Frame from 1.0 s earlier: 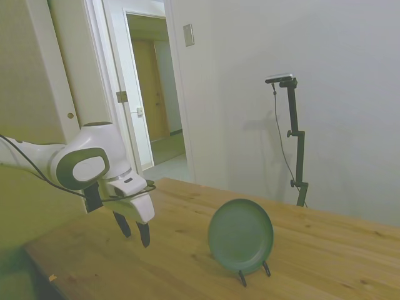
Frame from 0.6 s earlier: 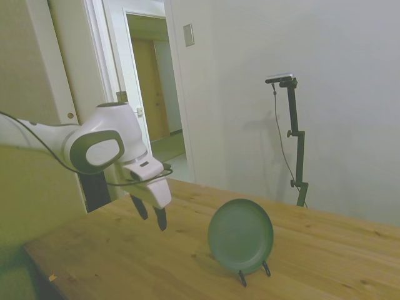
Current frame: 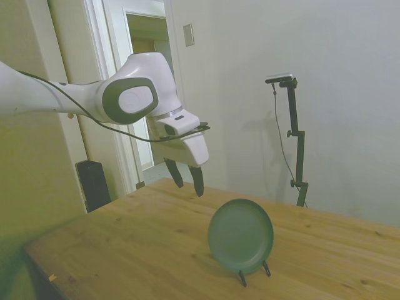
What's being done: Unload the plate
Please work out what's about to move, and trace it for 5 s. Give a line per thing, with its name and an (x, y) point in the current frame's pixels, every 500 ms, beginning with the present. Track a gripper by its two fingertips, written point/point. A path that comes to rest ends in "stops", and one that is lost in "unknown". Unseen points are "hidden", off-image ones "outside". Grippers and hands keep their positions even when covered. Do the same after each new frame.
green plate: (241, 236) (241, 236) (241, 236) (241, 236) (241, 236) (241, 236) (241, 236) (241, 236) (241, 236) (243, 236) (242, 223)
gripper: (198, 194)/(180, 186) (223, 200)/(204, 194) (225, 201)/(207, 191) (239, 205)/(220, 192) (237, 205)/(217, 191) (237, 214)/(215, 199) (237, 217)/(216, 202) (235, 219)/(217, 206) (229, 218)/(219, 210) (224, 212)/(223, 211) (222, 203)/(222, 203)

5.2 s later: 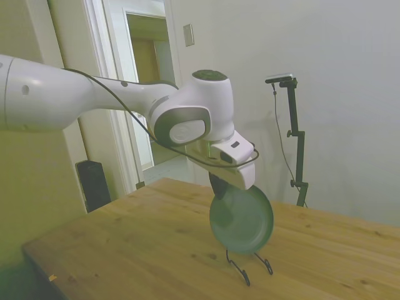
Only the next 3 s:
green plate: (241, 218) (223, 193) (198, 177) (186, 201) (187, 226) (189, 232) (189, 234)
gripper: (221, 195)/(221, 195) (209, 170)/(208, 170) (179, 153)/(179, 153) (170, 182)/(170, 182) (171, 213)/(171, 213) (173, 221)/(173, 221) (174, 218)/(174, 218)

